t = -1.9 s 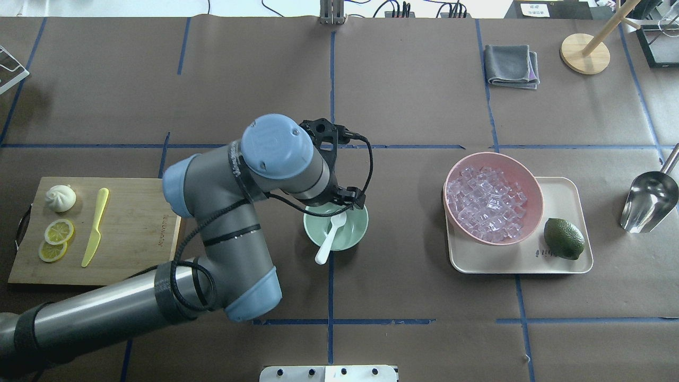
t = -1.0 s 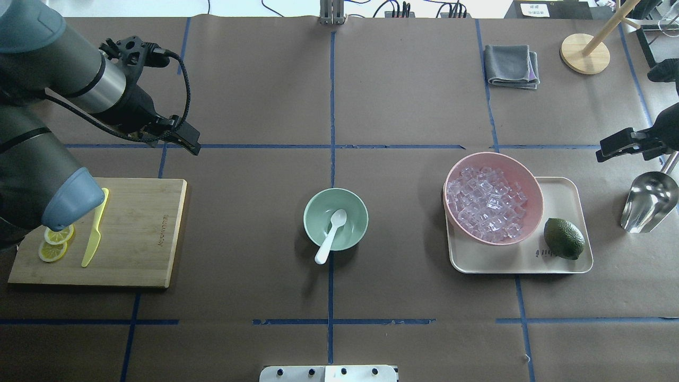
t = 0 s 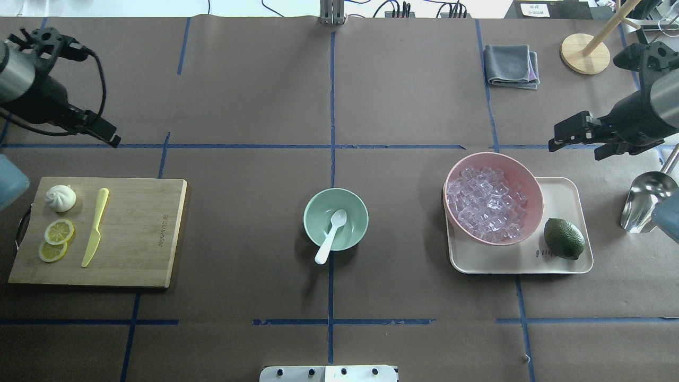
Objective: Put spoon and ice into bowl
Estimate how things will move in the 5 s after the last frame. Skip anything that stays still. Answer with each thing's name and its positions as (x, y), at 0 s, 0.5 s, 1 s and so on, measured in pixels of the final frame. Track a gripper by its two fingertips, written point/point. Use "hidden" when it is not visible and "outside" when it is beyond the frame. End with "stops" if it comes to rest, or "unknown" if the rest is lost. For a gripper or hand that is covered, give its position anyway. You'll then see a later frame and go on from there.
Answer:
clear ice cube: (491, 202) (491, 202) hidden hidden (491, 202) (491, 200) (490, 197) (489, 193) (450, 183) hidden hidden
robot's left gripper: (68, 130)/(105, 143) outside/(13, 151) outside/(8, 151) outside/(9, 150) stops
robot's right gripper: (546, 149)/(589, 157) (490, 186)/(533, 190) (474, 204)/(515, 209) (477, 203)/(510, 205) (480, 197)/(510, 199) (481, 198)/(508, 200) (481, 199)/(507, 201) (488, 196)/(498, 196) (448, 174)/(458, 176) (376, 190)/(387, 193) (341, 208)/(351, 211)

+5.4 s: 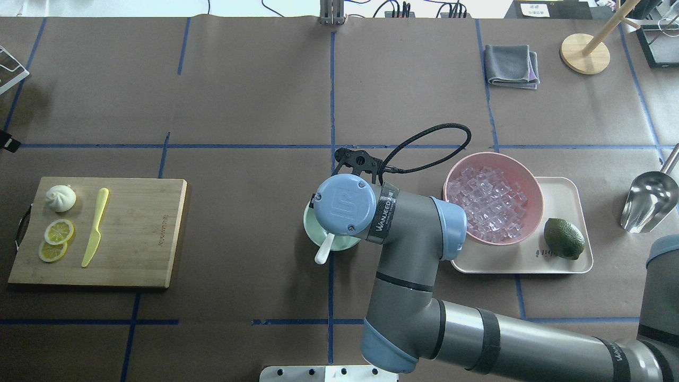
robot's left gripper: outside/(13, 147) outside/(14, 147) outside/(14, 147) outside/(11, 149) outside outside outside outside outside stops
robot's right gripper: (340, 211)/(349, 214) (336, 210)/(350, 215) (325, 190)/(365, 203) (414, 154)/(457, 156) (543, 134)/(586, 124) (662, 145)/outside outside outside outside outside outside

